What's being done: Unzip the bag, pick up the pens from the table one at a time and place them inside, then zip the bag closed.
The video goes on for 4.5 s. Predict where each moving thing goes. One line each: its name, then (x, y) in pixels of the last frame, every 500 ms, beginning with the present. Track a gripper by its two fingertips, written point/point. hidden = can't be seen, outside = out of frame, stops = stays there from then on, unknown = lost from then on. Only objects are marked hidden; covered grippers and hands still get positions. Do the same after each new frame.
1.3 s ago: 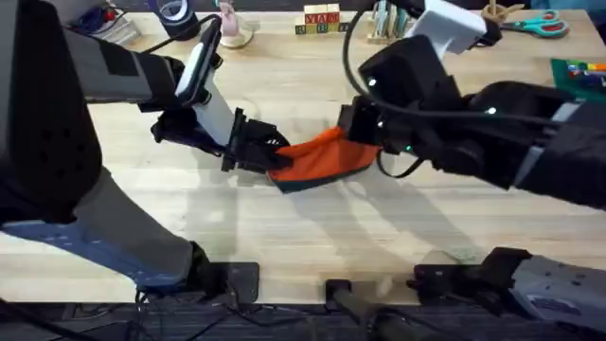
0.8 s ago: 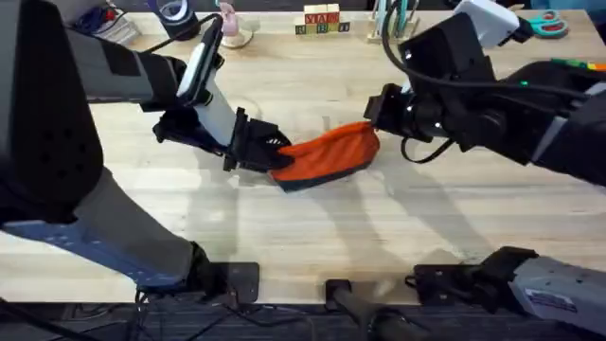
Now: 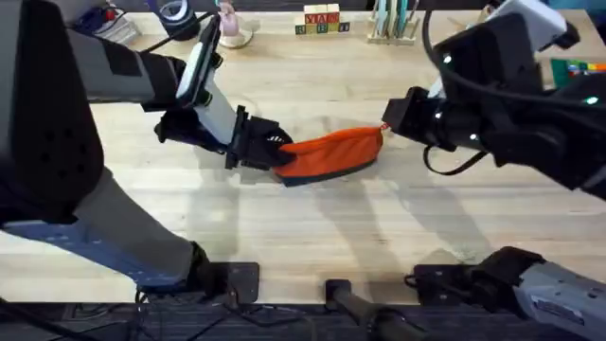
robot's left gripper: (295, 153)/(295, 153) (295, 153)/(295, 153) (295, 154)/(295, 154) (295, 154)/(295, 154) (296, 140)/(291, 170) (296, 134)/(290, 176) (280, 118)/(278, 160) (243, 93)/(262, 125) (211, 97)/(249, 109) (206, 104)/(246, 108)
robot's right gripper: (395, 118)/(395, 118) (392, 138)/(392, 138) (386, 118)/(407, 128) (403, 111)/(451, 115) (432, 98)/(488, 100) (432, 99)/(490, 100) (431, 105)/(489, 106) (424, 116)/(481, 112) (404, 141)/(455, 115) (405, 150)/(454, 123)

